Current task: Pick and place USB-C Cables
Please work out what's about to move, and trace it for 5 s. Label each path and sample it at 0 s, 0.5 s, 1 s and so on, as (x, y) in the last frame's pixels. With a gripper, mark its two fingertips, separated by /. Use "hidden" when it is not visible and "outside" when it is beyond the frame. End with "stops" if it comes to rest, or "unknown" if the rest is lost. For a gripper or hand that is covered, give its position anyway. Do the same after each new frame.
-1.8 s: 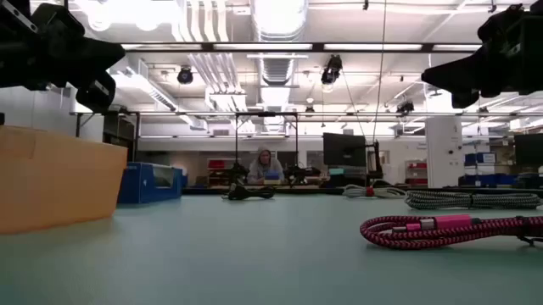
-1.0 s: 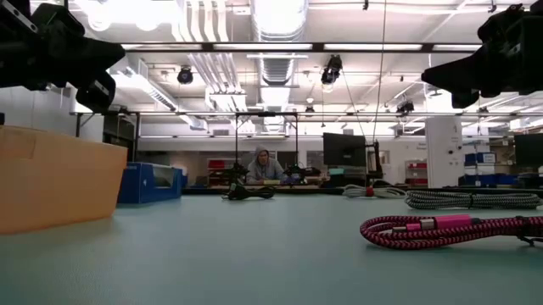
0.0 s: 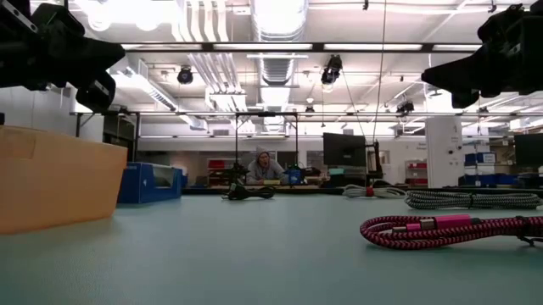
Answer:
left gripper: (125, 53)/(120, 47) (125, 53)/(120, 47) (124, 42)/(120, 37) (123, 32)/(119, 26) outside outside outside outside outside (477, 86)/(492, 76) (473, 95)/(491, 78)
right gripper: (422, 78)/(425, 72) (422, 78)/(425, 72) (421, 78)/(424, 73) (420, 78)/(423, 74) (420, 73)/(424, 66) (423, 51)/(428, 43) (429, 29)/(435, 20) (431, 26)/(438, 17) (433, 23)/(440, 13) stops

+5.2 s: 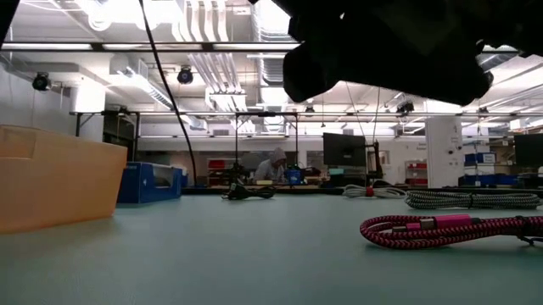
pink and black braided cable: (462, 231) (462, 231) (462, 231) (463, 231) (462, 220) (427, 168) (317, 125) (206, 82) (107, 55) (58, 91) (49, 121)
left gripper: (471, 100)/(490, 80) (487, 104)/(486, 95) (521, 180)/(480, 166) (531, 242)/(483, 225) (505, 226)/(491, 220) (463, 165)/(451, 161) (341, 125)/(332, 121) (220, 85)/(213, 80) (113, 60)/(107, 55) (64, 97)/(58, 91) (51, 125)/(46, 119)

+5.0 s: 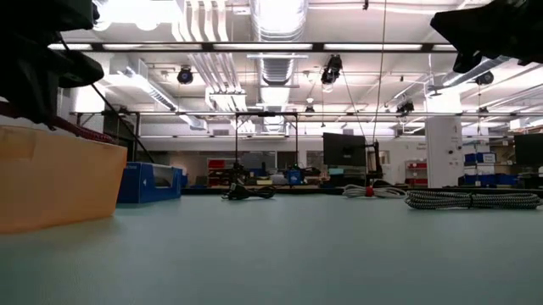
left gripper: (51, 125)/(46, 119) (51, 126)/(46, 119) (44, 137)/(39, 131) (38, 149)/(33, 142) (31, 160)/(27, 154) (23, 170)/(20, 164) (19, 177)/(16, 171) (20, 179)/(17, 173) (20, 180)/(17, 174) (19, 180)/(20, 173) (14, 173)/(35, 165)

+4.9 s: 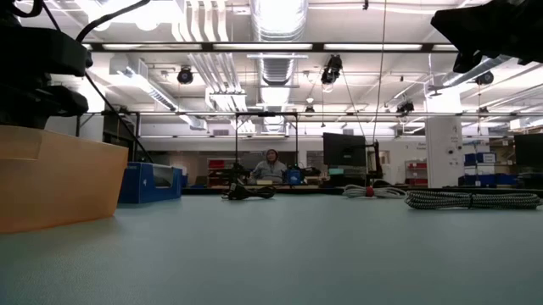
left gripper: (12, 182)/(32, 172) (24, 136)/(47, 137) outside (249, 8)/(252, 2) (255, 15)/(259, 6) outside outside outside outside outside outside
right gripper: (430, 23)/(437, 12) (430, 22)/(437, 11) (429, 23)/(436, 13) (426, 31)/(433, 20) (414, 58)/(418, 48) (403, 77)/(407, 67) (393, 97)/(394, 90) (382, 118)/(381, 114) (376, 139)/(372, 136) (376, 157)/(372, 155) (377, 176)/(371, 173)

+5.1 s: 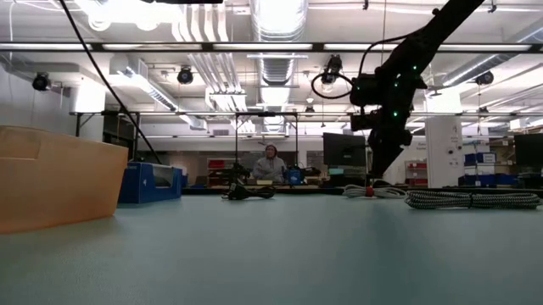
white cable with red tie: (373, 191) (373, 191) (373, 191) (372, 188) (363, 169) (346, 132) (335, 95) (350, 64) (364, 32) (346, 17) (344, 7)
right gripper: (377, 180)/(371, 177) (373, 192)/(368, 189) (371, 198)/(367, 195) (369, 195)/(366, 192) (359, 174)/(356, 170) (341, 135)/(337, 130) (328, 97)/(324, 90) (340, 61)/(339, 52) (352, 24)/(353, 14) (336, 9)/(339, 1) (334, 3)/(339, 0)

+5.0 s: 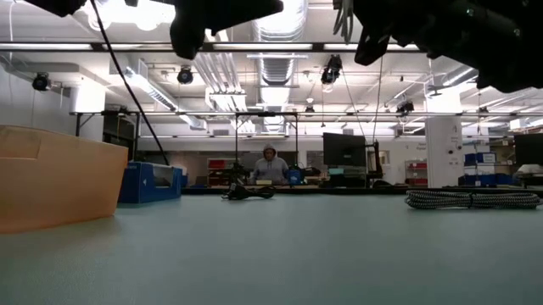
left gripper: (283, 8)/(280, 2) (321, 7)/(317, 1) outside (336, 7)/(331, 1) (341, 10)/(334, 8) (346, 13)/(337, 15) (350, 14)/(340, 19) (350, 6)/(342, 14) (351, 3)/(344, 12) stops

